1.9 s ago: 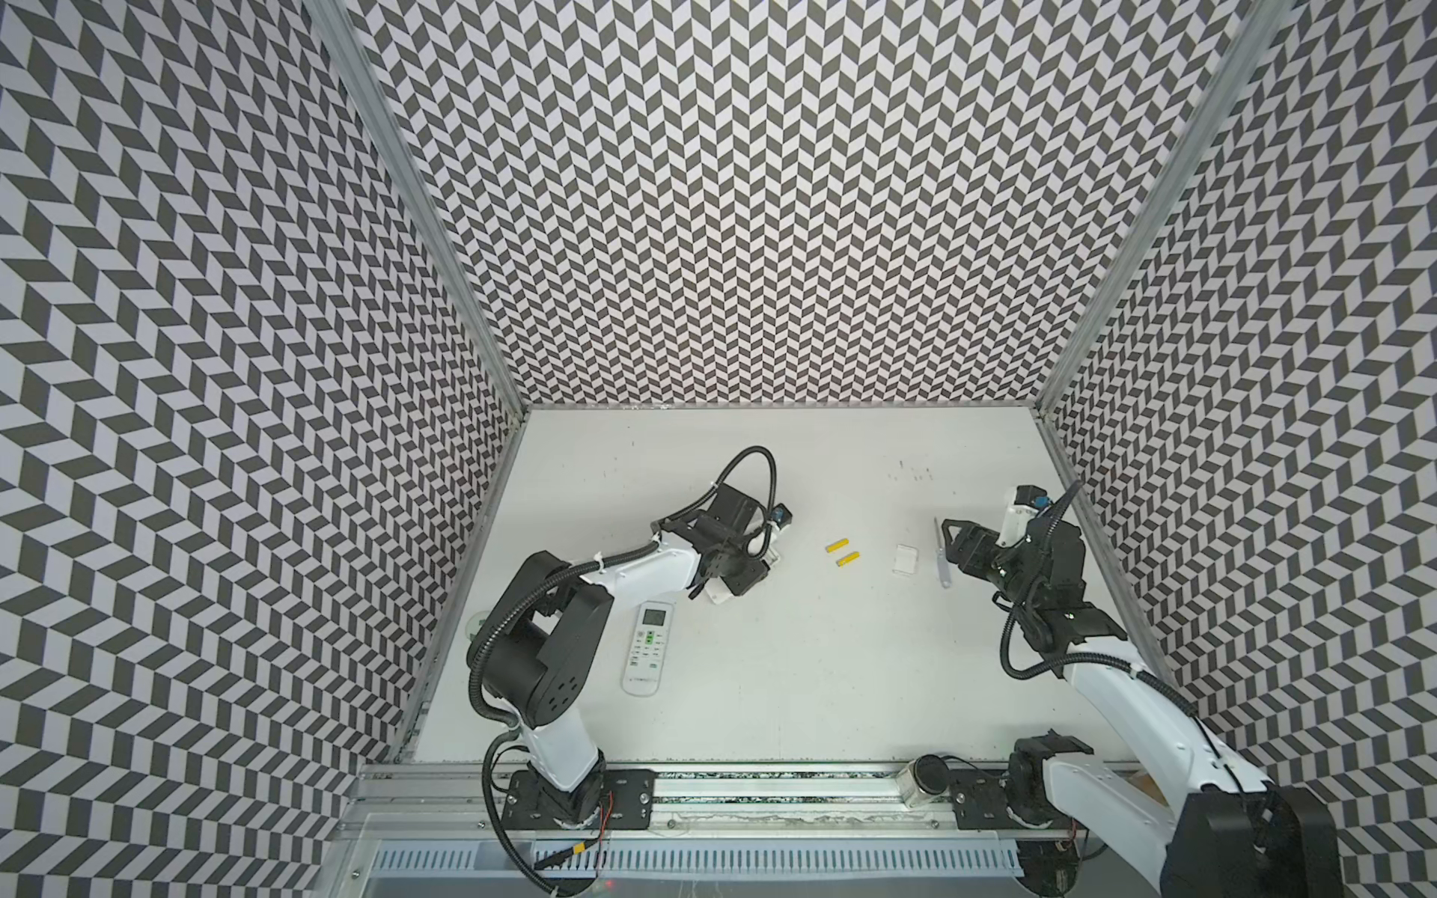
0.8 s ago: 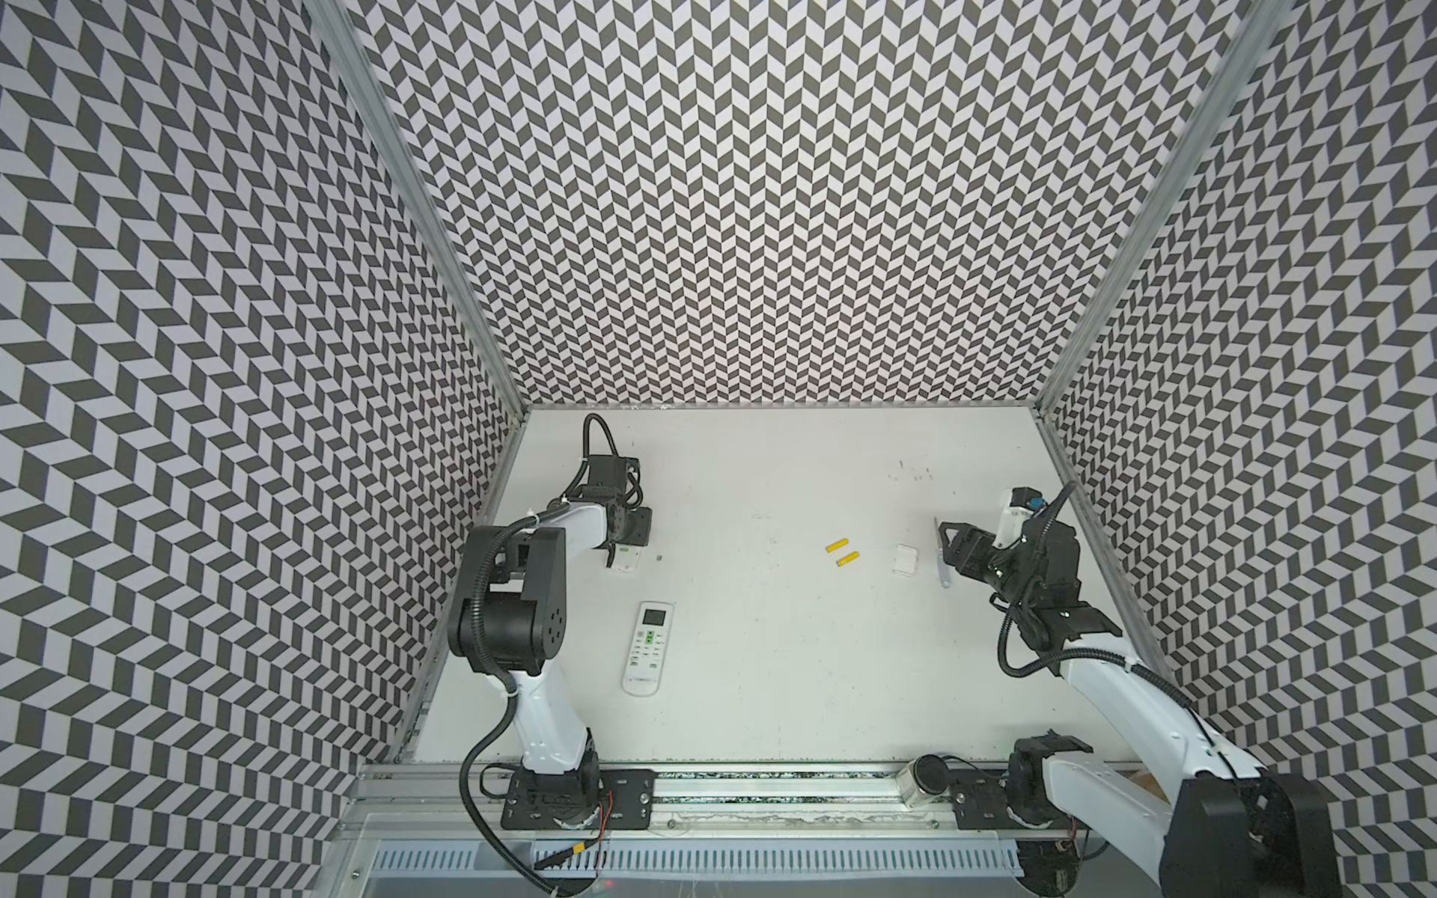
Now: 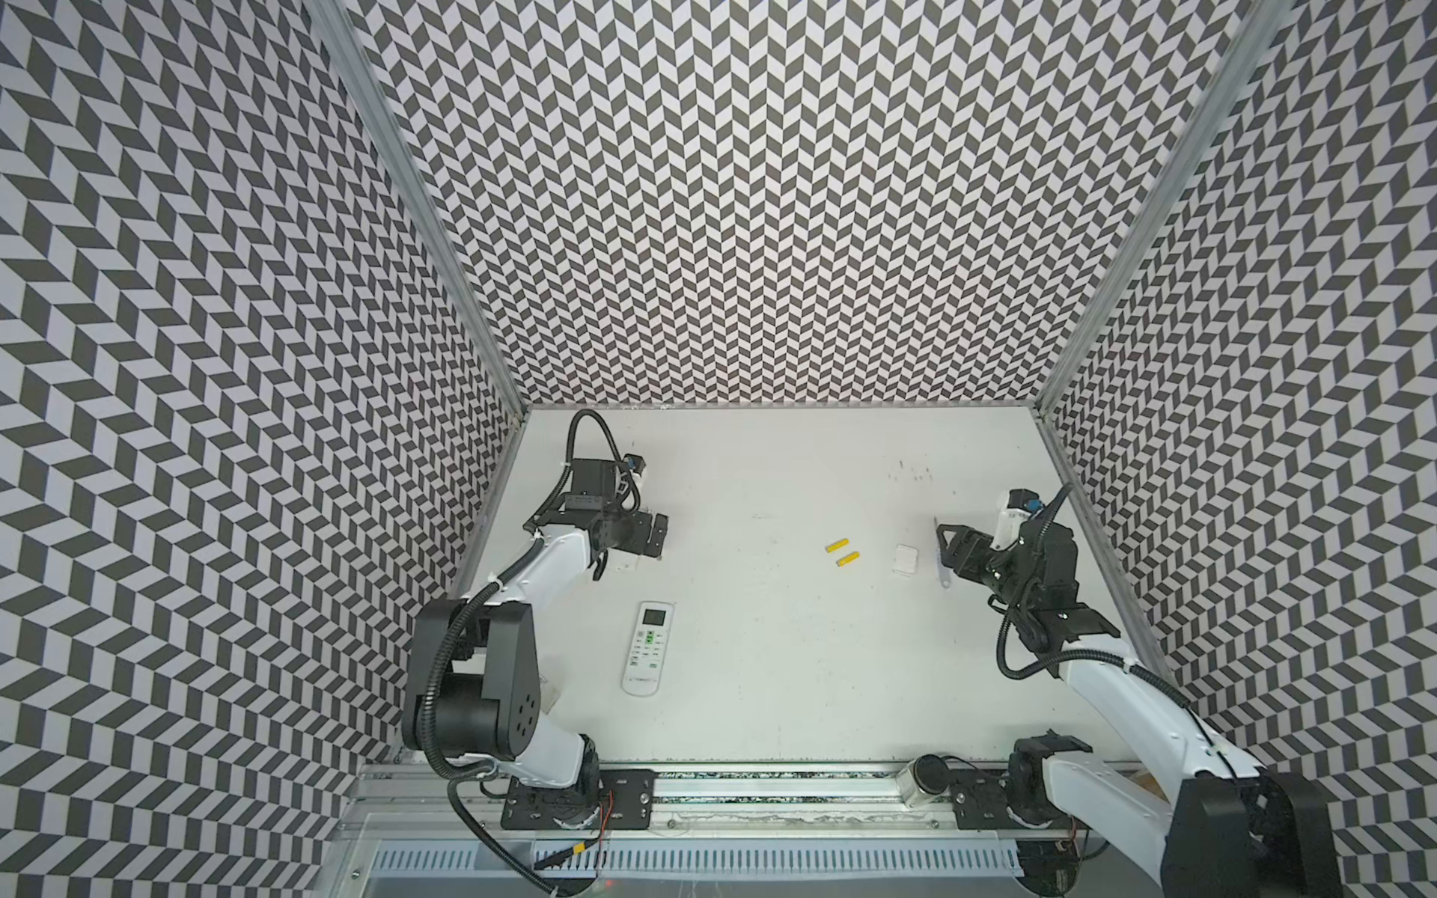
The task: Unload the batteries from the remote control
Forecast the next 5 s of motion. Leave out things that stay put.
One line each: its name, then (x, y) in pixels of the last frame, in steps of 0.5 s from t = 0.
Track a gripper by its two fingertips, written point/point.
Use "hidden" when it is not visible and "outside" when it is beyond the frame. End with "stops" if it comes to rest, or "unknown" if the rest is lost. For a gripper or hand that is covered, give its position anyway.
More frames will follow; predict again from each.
robot's left gripper: (616, 520)/(665, 532) (639, 562)/(683, 578) (640, 576)/(681, 585) (631, 575)/(681, 581) (635, 627)/(683, 618) (651, 632)/(690, 625) (667, 614)/(709, 614) (653, 531)/(700, 554) (642, 629)/(676, 669) (654, 636)/(683, 672) (663, 629)/(682, 652)

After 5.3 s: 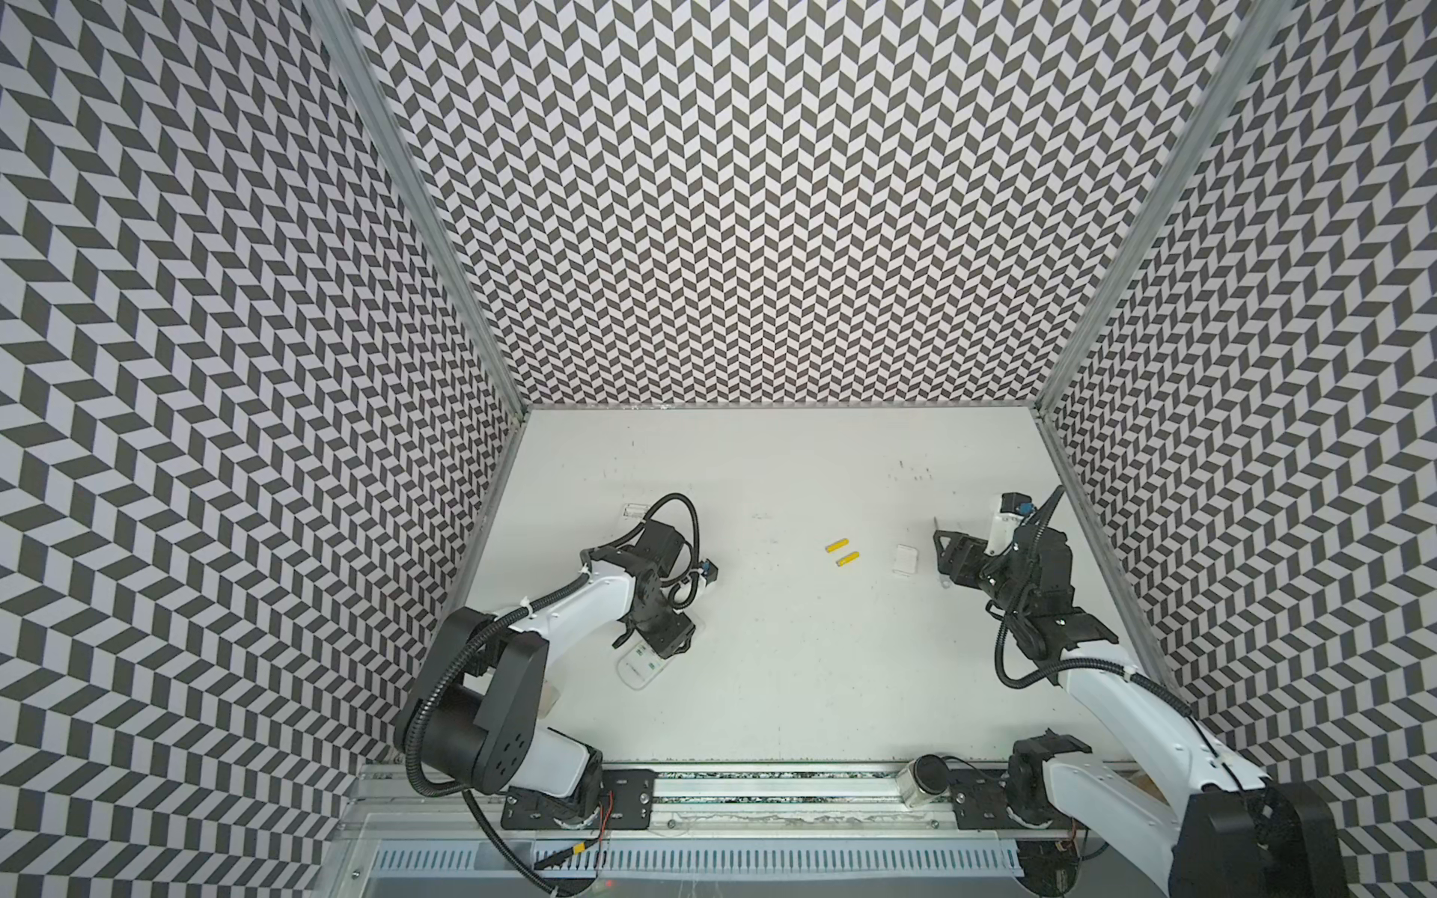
white remote with green buttons: (653, 649) (686, 590) (719, 531) (752, 471) (754, 469) (756, 469) (773, 465) (824, 466) (830, 489) (816, 506) (805, 511)
robot's left gripper: (666, 626)/(684, 647) (715, 479)/(738, 493) (734, 440)/(756, 442) (741, 455)/(760, 452) (741, 453)/(760, 450) (740, 453)/(759, 450) (735, 452)/(765, 450) (701, 426)/(729, 430) (721, 463)/(741, 465) (757, 507)/(767, 500) (766, 511)/(772, 505)
robot's right gripper: (934, 534)/(971, 542) (918, 523)/(951, 527) (851, 521)/(879, 504) (779, 530)/(806, 512) (759, 511)/(779, 500) (754, 503)/(762, 499) (773, 499)/(781, 494) (842, 491)/(851, 484) (862, 523)/(867, 515) (849, 521)/(853, 516) (832, 527)/(835, 521)

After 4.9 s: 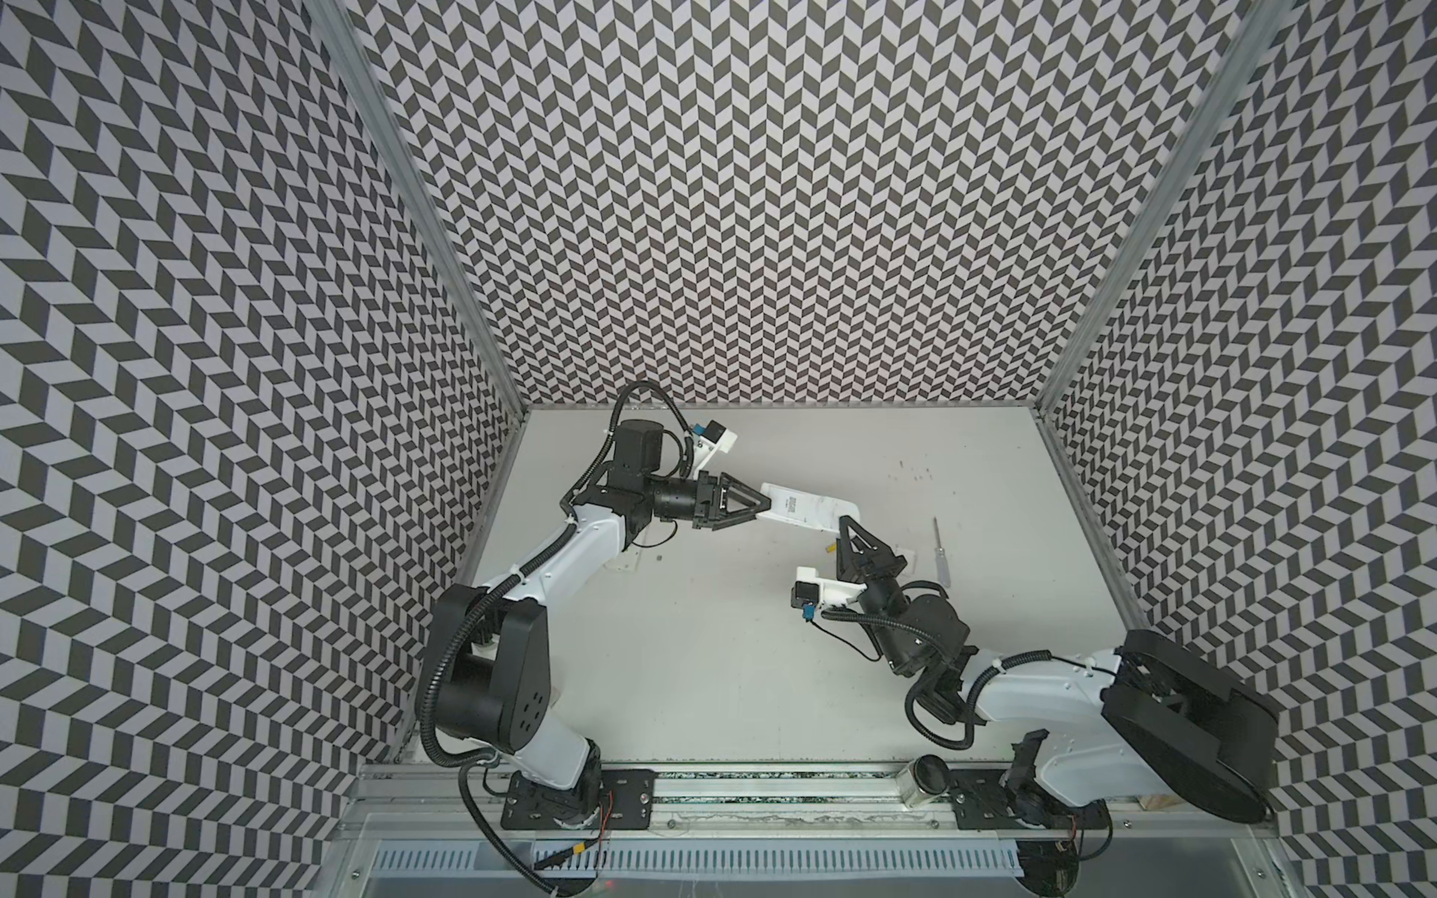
white remote with green buttons: (808, 510) (793, 514) (761, 492) (733, 486) (721, 493) (725, 492) (723, 492) stops
white battery cover: (844, 516) (826, 521) (795, 496) (765, 487) (754, 493) (760, 492) (761, 492) (764, 494) (770, 496) (763, 502) (814, 491)
robot's left gripper: (765, 510)/(771, 503) (771, 512)/(772, 509) (744, 492)/(747, 491) (711, 478)/(715, 480) (703, 492)/(706, 494) stops
robot's right gripper: (838, 526)/(841, 520) (820, 528)/(822, 523) (817, 540)/(831, 519) (789, 525)/(814, 494) (774, 502)/(796, 488) (749, 493)/(762, 486) (749, 493)/(756, 490) (752, 496)/(759, 493) (756, 499)/(763, 496) (758, 500)/(760, 498) (812, 487)/(815, 486)

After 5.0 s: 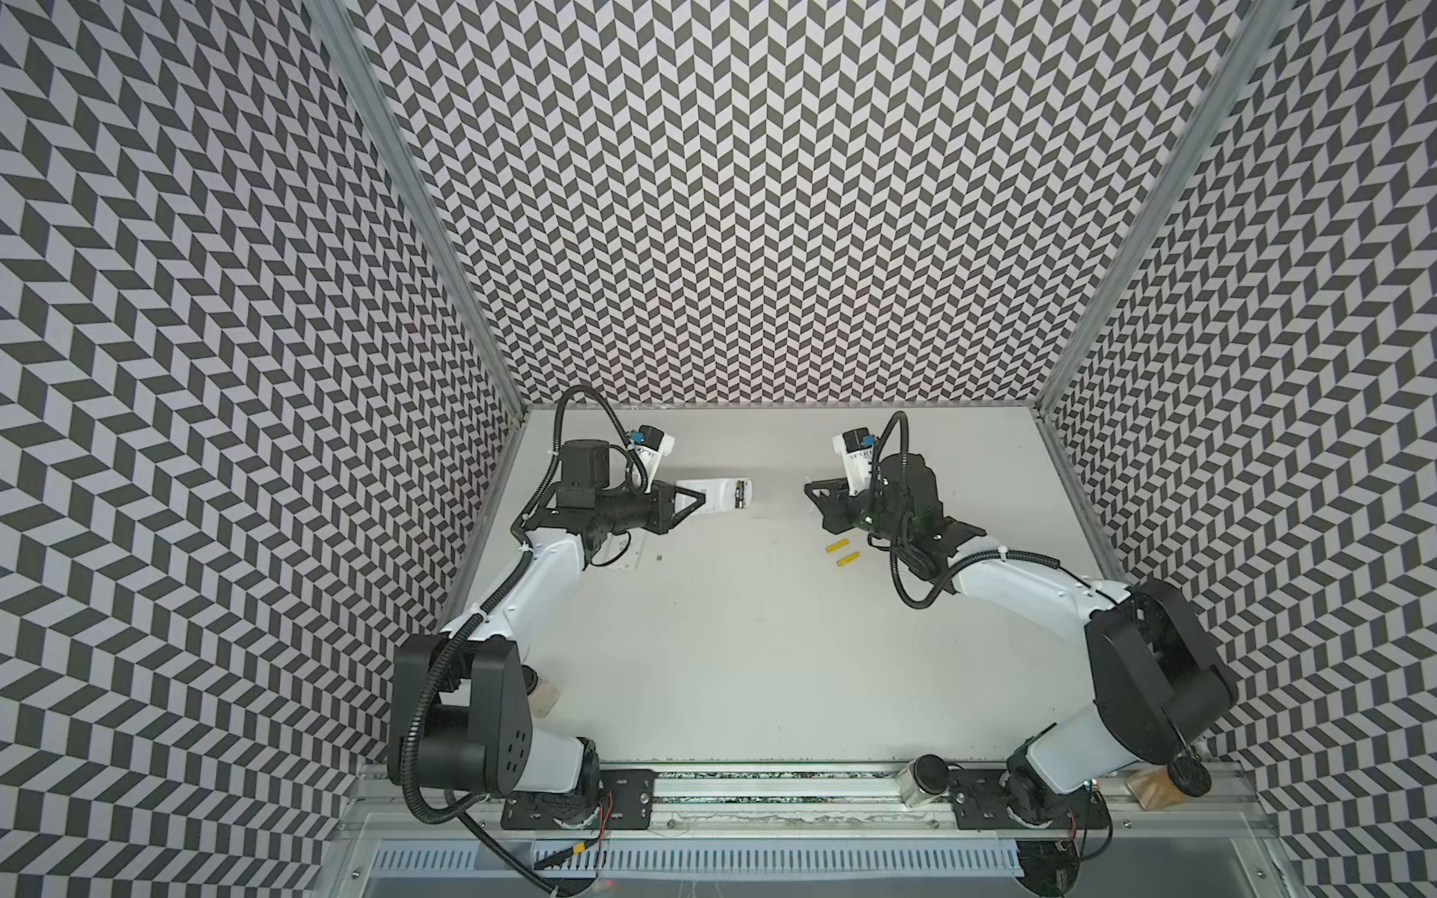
white remote with green buttons: (712, 494) (733, 531) (752, 559) stops
white battery cover: (808, 492) hidden hidden hidden (896, 525) (896, 525) (896, 525) (896, 525) (896, 525) (896, 525) hidden
screwdriver with clear handle: (941, 552) (941, 552) (941, 552) (941, 552) (941, 552) (941, 552) (941, 552) (941, 552) (941, 542) (941, 524) (895, 510)
robot's left gripper: (698, 496)/(703, 498) (732, 545)/(737, 547) (740, 559)/(745, 560) (738, 566)/(743, 567) (740, 564)/(746, 565) (731, 568)/(742, 568) (710, 563)/(734, 562) (689, 525)/(725, 534) (672, 467)/(711, 484) (681, 422)/(717, 452) (699, 407)/(728, 443)
robot's right gripper: (806, 488)/(809, 487) (870, 486)/(874, 485) (889, 506)/(893, 505) (873, 519)/(891, 513) (895, 517)/(922, 515) (930, 553)/(960, 556) (934, 559)/(958, 561) (938, 564)/(951, 565) (942, 563)/(951, 563) (946, 543)/(956, 544) (885, 518)/(893, 515)

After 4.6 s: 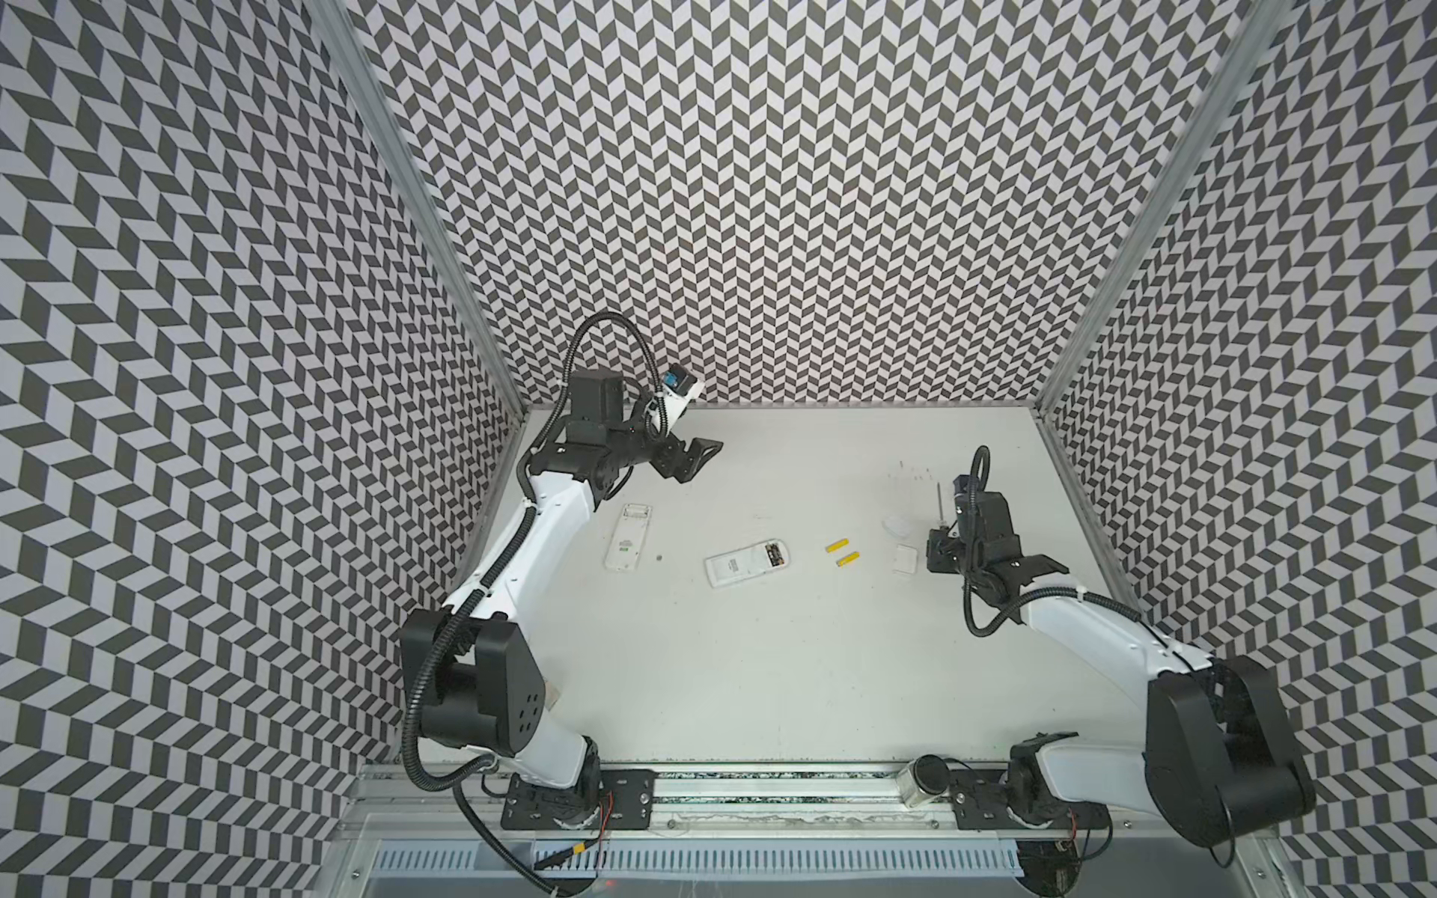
screwdriver with clear handle: (941, 519) (878, 507) (825, 501) (802, 515) (783, 524) (781, 526) (795, 500) (805, 480) stops
robot's left gripper: (687, 411)/(721, 444) (707, 413)/(733, 449) (744, 450)/(756, 485) (759, 465)/(762, 506) (771, 496)/(769, 519) (774, 514)/(774, 516) (777, 487)/(777, 488) (783, 456)/(783, 457) (769, 462)/(769, 462) (778, 460)/(778, 461) (780, 455)/(780, 455)
robot's right gripper: (937, 537)/(946, 538) (869, 522)/(877, 517) (831, 526)/(838, 519) (811, 535)/(817, 526) (794, 547)/(798, 537) (794, 548)/(798, 539) (815, 540)/(835, 510) (845, 507)/(872, 483) (826, 487)/(832, 474) (819, 486)/(812, 480) (803, 482)/(796, 483)

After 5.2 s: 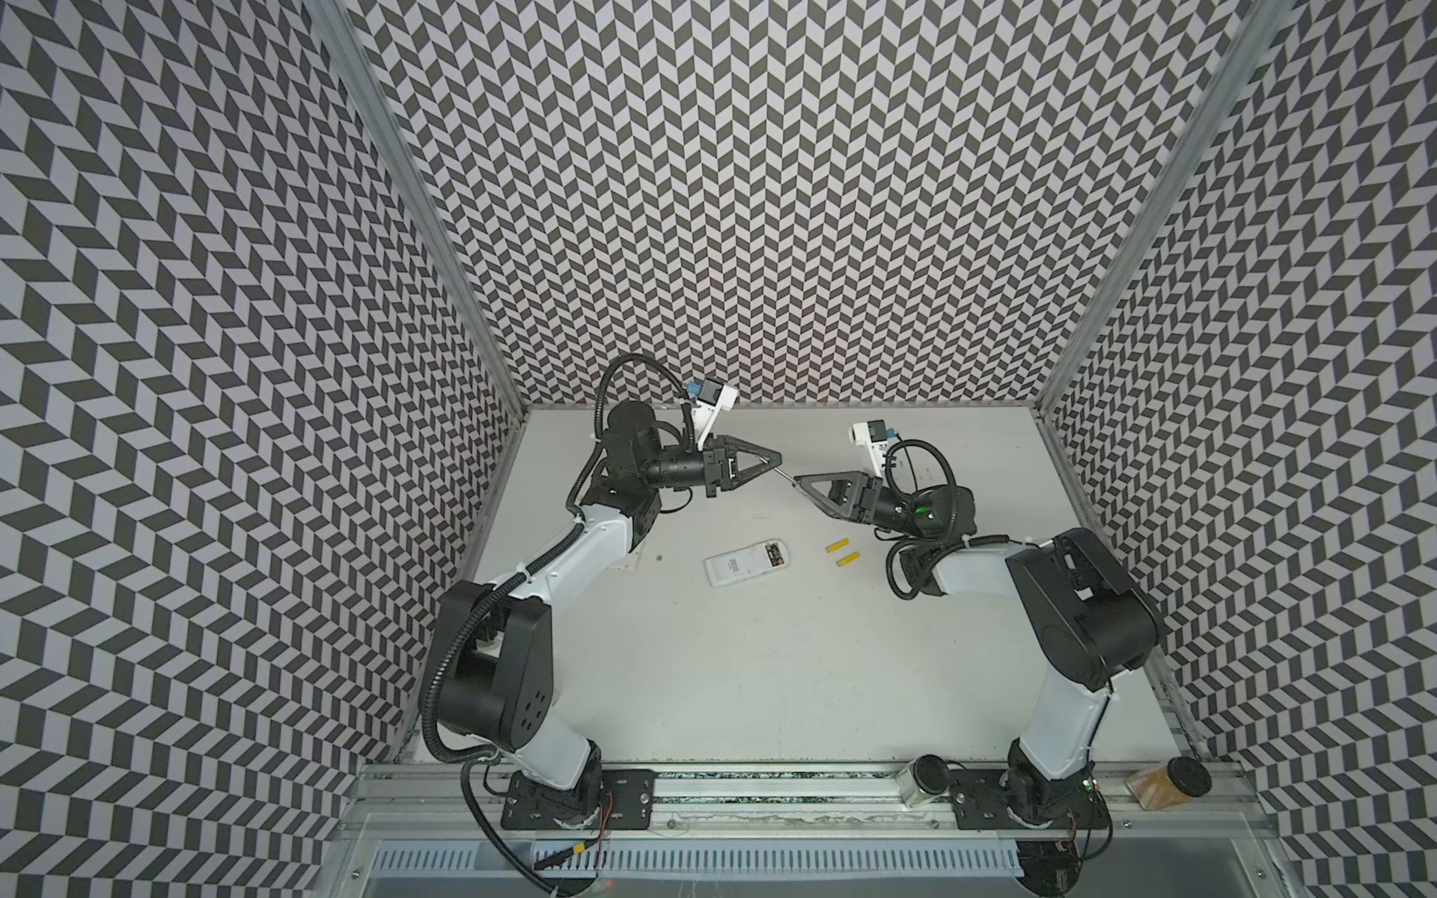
white remote with green buttons: (748, 563) (748, 563) (748, 563) (748, 563) (748, 563) (748, 563) (748, 563) (748, 563) (748, 563) (751, 567) (745, 601)
screwdriver with clear handle: (808, 485) (799, 494) (795, 489) (793, 488) (794, 487) (803, 484) (829, 474) (857, 513) (864, 542) (857, 557) (827, 584)
robot's left gripper: (780, 457)/(781, 457) (773, 459)/(774, 459) (768, 451)/(769, 452) (766, 455)/(767, 455) (766, 459)/(767, 460) (767, 461)/(768, 461) (746, 437)/(766, 455) (738, 494)/(761, 536) (737, 537)/(756, 580) (749, 556)/(758, 583) (742, 591)/(749, 615)
robot's right gripper: (801, 479)/(794, 480) (797, 474)/(789, 478) (794, 479)/(786, 484) (786, 481)/(782, 484) (791, 476)/(786, 479) (792, 478)/(790, 479) (844, 474)/(844, 472) (865, 512)/(871, 507) (869, 548)/(875, 543) (857, 565)/(862, 559) (836, 590)/(841, 582)

